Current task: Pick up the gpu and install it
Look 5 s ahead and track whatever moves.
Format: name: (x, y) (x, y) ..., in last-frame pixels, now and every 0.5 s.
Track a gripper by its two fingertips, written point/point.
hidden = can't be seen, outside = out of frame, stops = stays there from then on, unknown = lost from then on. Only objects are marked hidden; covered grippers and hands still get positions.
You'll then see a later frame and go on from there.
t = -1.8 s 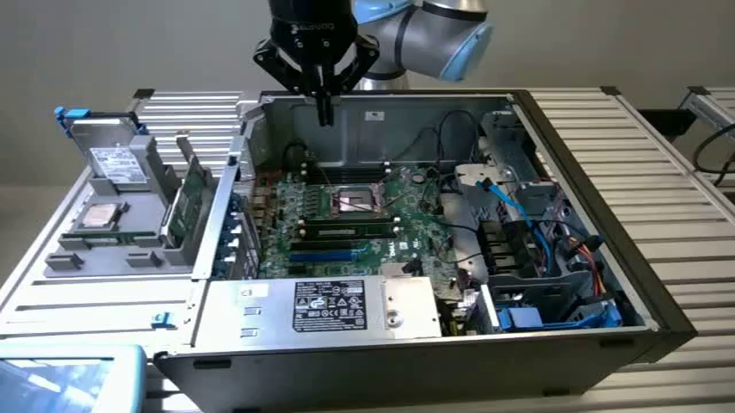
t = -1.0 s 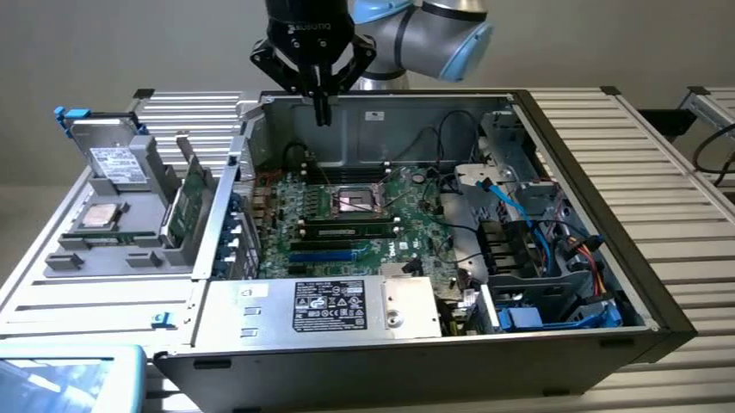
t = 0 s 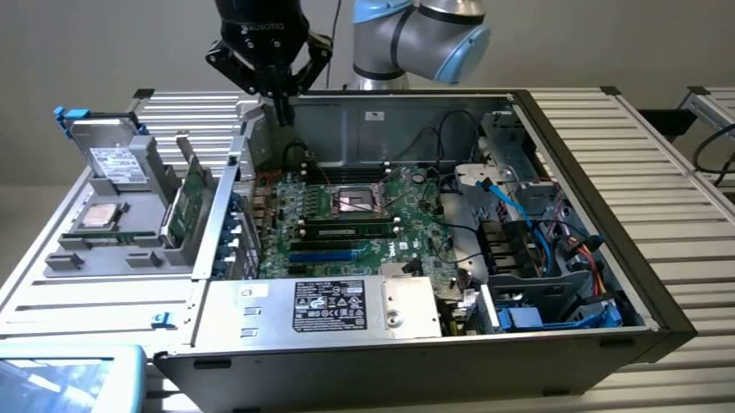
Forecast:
gripper: (290, 120)/(288, 120) (270, 120)/(269, 121) (251, 121)/(249, 121) (231, 121)/(229, 121) (211, 122)/(210, 122) (192, 121)/(191, 121) (176, 119)/(174, 119) (165, 115)/(164, 115) (154, 114)/(153, 114) (145, 114)/(144, 114) (145, 114)/(144, 114)

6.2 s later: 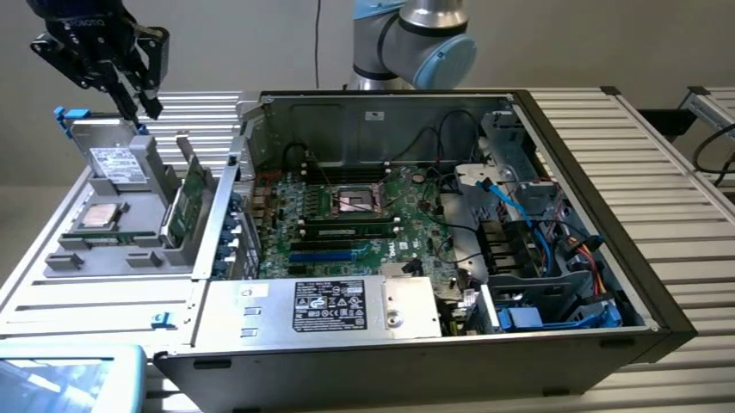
gripper: (153, 114)/(135, 114) (159, 112)/(127, 113) (157, 117)/(125, 118) (158, 124)/(127, 125) (160, 131)/(130, 131) (162, 137)/(132, 137) (160, 144)/(131, 144) (158, 150)/(129, 150) (161, 155)/(132, 154) (163, 158)/(134, 158) (166, 162)/(138, 163)

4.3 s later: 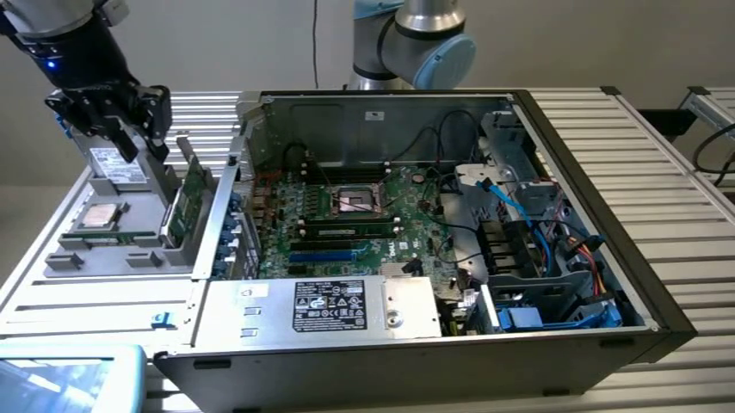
gripper: (162, 157)/(134, 156) (165, 161)/(136, 161) (168, 165)/(140, 166) (171, 170)/(143, 171) (175, 175)/(147, 176) (177, 179)/(148, 181) (178, 181)/(150, 184) (180, 181)/(152, 183) (180, 187)/(153, 188) (181, 190)/(153, 192) (183, 194)/(156, 196)

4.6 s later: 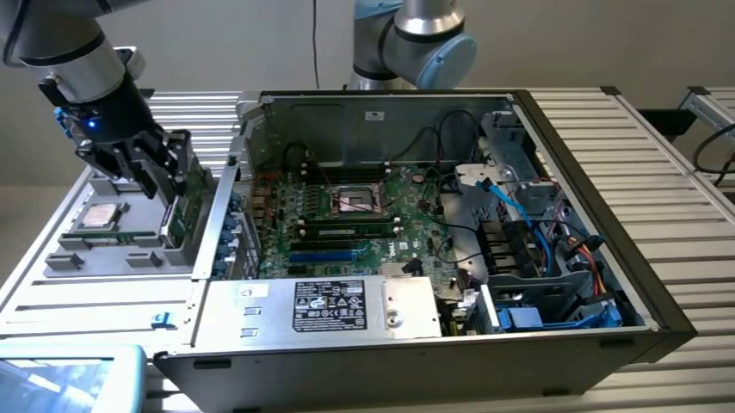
gripper: (182, 191)/(154, 193) (184, 195)/(157, 197) (188, 199)/(161, 201) (190, 203)/(164, 205) (191, 205)/(165, 207) (193, 206)/(166, 208) (193, 207)/(167, 208) (194, 207)/(168, 208) (190, 208)/(173, 209) (187, 208)/(175, 209) (185, 204)/(173, 205)

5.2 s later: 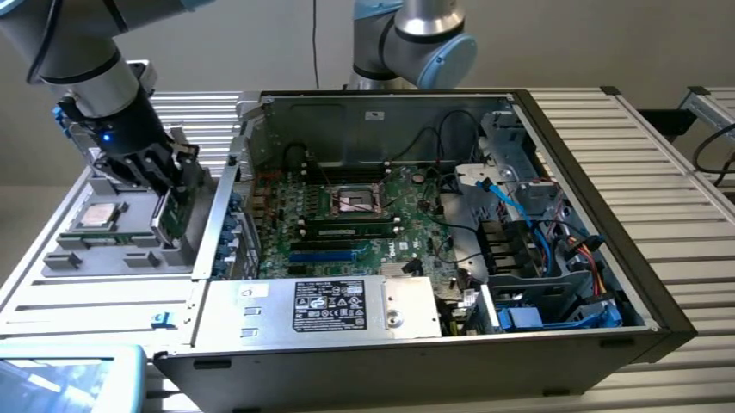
green graphics card: (177, 194) (171, 183) (165, 173) (160, 162) (155, 149) (152, 137) (151, 127) (157, 122) (165, 118) (171, 115) (183, 110)
gripper: (183, 200)/(171, 201) (178, 189)/(165, 190) (173, 178)/(159, 178) (167, 165)/(153, 166) (162, 152)/(148, 153) (160, 138)/(146, 139) (157, 123)/(142, 124) (161, 120)/(146, 120) (173, 116)/(158, 116) (180, 110)/(164, 111) (193, 105)/(177, 106)

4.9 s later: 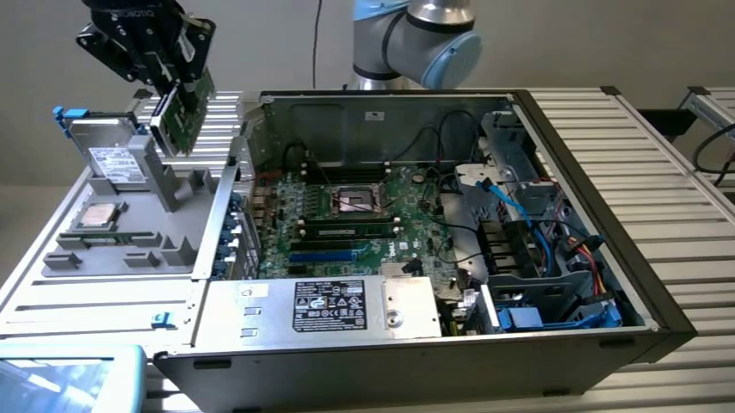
green graphics card: (181, 110) (191, 107) (203, 106) (216, 106) (232, 106) (248, 106) (264, 107) (275, 108) (285, 110) (295, 111) (311, 113)
gripper: (191, 106)/(175, 107) (200, 103)/(184, 103) (213, 100)/(197, 101) (229, 100)/(213, 100) (245, 99)/(229, 99) (260, 99)/(244, 99) (274, 99)/(259, 99) (286, 99)/(270, 99) (294, 101)/(278, 100) (305, 102)/(289, 101) (320, 102)/(304, 102)

